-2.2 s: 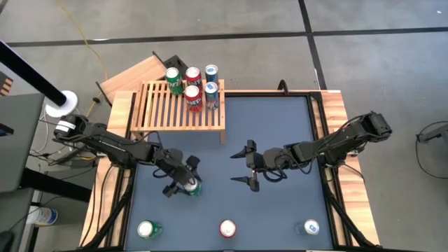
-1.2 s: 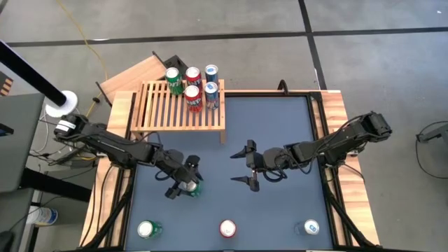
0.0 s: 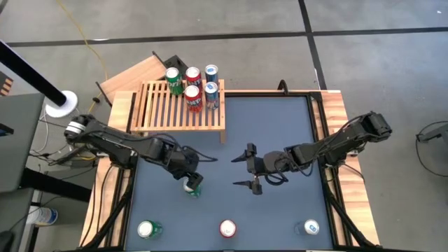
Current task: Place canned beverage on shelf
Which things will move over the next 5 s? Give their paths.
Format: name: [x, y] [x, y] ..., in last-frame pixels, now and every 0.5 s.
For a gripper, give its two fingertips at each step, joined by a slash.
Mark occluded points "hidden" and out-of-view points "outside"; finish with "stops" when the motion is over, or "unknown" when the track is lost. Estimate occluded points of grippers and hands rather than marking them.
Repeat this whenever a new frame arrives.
green soda can: [192, 187] [192, 187] [192, 187] hidden hidden hidden hidden [180, 178] stops
robot's left gripper: [187, 176]/[198, 184] [187, 182]/[197, 192] [187, 181]/[194, 191] [182, 178]/[179, 192] [183, 176]/[173, 187] [185, 177]/[174, 188] [184, 172]/[172, 185] [186, 168]/[174, 182] [181, 164]/[175, 183] [177, 166]/[179, 184] [174, 169]/[178, 185]

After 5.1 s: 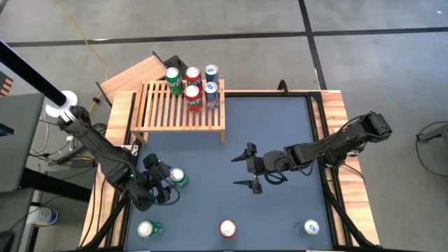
green soda can: [179, 177] [179, 177] [179, 176] [178, 173] [179, 175] [175, 157] [169, 133] [170, 120] [168, 112] stops
robot's left gripper: [173, 169]/[178, 185] [173, 173]/[180, 188] [178, 172]/[186, 185] [179, 165]/[187, 179] [182, 168]/[187, 180] [182, 153]/[187, 168] [173, 124]/[179, 139] [172, 108]/[177, 123] [172, 101]/[176, 113] stops

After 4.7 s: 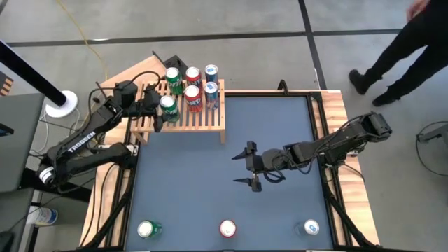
robot's left gripper: [173, 100]/[177, 113] [171, 100]/[176, 114] [164, 104]/[170, 117] [164, 113]/[171, 124] [165, 109]/[174, 118] [169, 106]/[180, 115] [170, 106]/[179, 115] [170, 102]/[176, 114] stops

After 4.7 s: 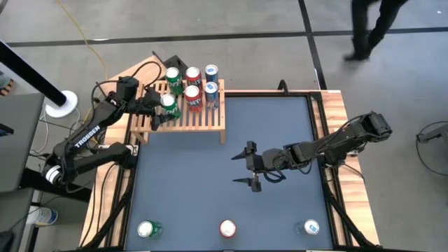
robot's left gripper: [172, 103]/[175, 115] [170, 102]/[173, 115] [157, 109]/[162, 121] [163, 120]/[164, 132] [168, 129]/[168, 130] [171, 124]/[171, 124] [173, 118]/[173, 118] [172, 114]/[172, 114] [173, 111]/[173, 111] [173, 110]/[173, 110] [175, 114]/[175, 114]

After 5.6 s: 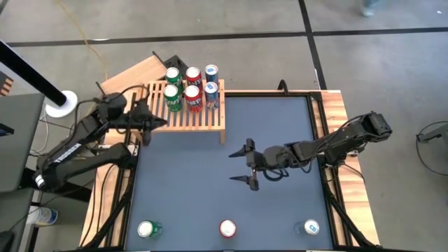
robot's left gripper: [167, 121]/[167, 121] [174, 141]/[174, 141] [178, 166]/[178, 166] [178, 194]/[178, 194] [183, 198]/[183, 198] [184, 196]/[184, 196] [189, 189]/[189, 189] stops
robot's right gripper: [230, 177]/[229, 157] [228, 178]/[228, 158] [226, 194]/[224, 173] [220, 224]/[214, 202] [226, 239]/[221, 216] [272, 241]/[279, 221] [293, 228]/[313, 219] [304, 229]/[325, 223] [298, 233]/[317, 225] [302, 231]/[316, 225] [295, 232]/[300, 222]

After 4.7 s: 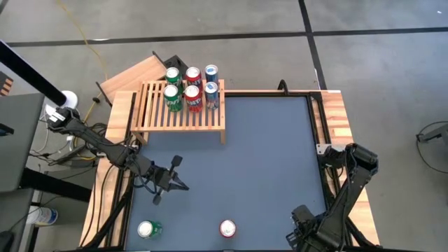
robot's right gripper: [304, 232]/[314, 226] [279, 223]/[280, 211] [238, 186]/[233, 176] [237, 172]/[229, 165] [236, 173]/[227, 164] [235, 174]/[227, 164] [229, 175]/[221, 164] [225, 175]/[218, 163] [226, 175]/[222, 163] [238, 184]/[239, 171] [222, 187]/[228, 175]

